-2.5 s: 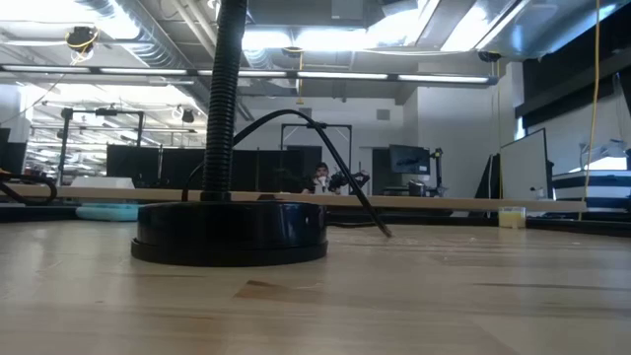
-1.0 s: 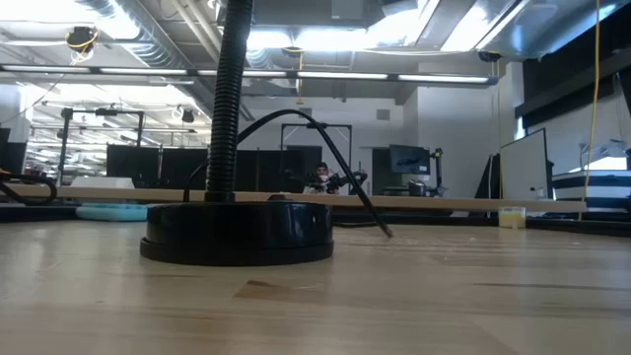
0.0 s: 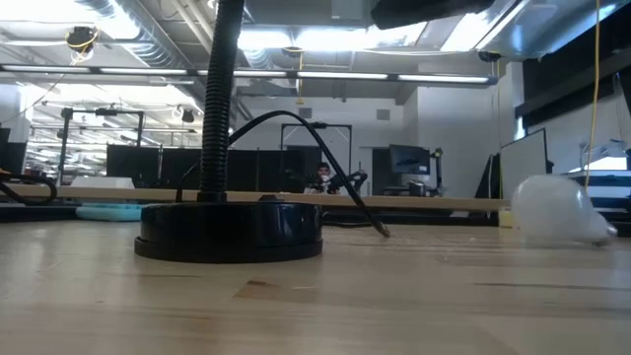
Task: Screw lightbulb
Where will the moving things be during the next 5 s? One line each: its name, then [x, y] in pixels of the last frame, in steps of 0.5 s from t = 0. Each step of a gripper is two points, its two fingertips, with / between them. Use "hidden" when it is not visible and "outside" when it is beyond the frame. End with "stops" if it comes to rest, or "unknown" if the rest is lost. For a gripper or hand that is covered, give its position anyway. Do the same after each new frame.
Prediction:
black gooseneck desk lamp: [219, 164] [219, 164] [219, 164] [224, 163] [233, 161] stops
white lightbulb: [558, 211] [561, 217] [571, 217] stops
robot's left gripper: outside outside outside outside [163, 17]/outside [158, 26]/[147, 10] [142, 35]/[134, 22] [153, 41]/[142, 29] [154, 49]/[142, 36] [158, 66]/[147, 54] [163, 80]/[155, 69]
robot's right gripper: [374, 13]/[377, 17] outside/[382, 24] outside/[382, 27] [391, 40]/[392, 59] [405, 81]/[405, 86] [415, 79]/[415, 79] [440, 84]/[440, 85] [455, 54]/[454, 55] [476, 67]/[475, 68] [490, 66]/[490, 67] [495, 89]/[495, 90]

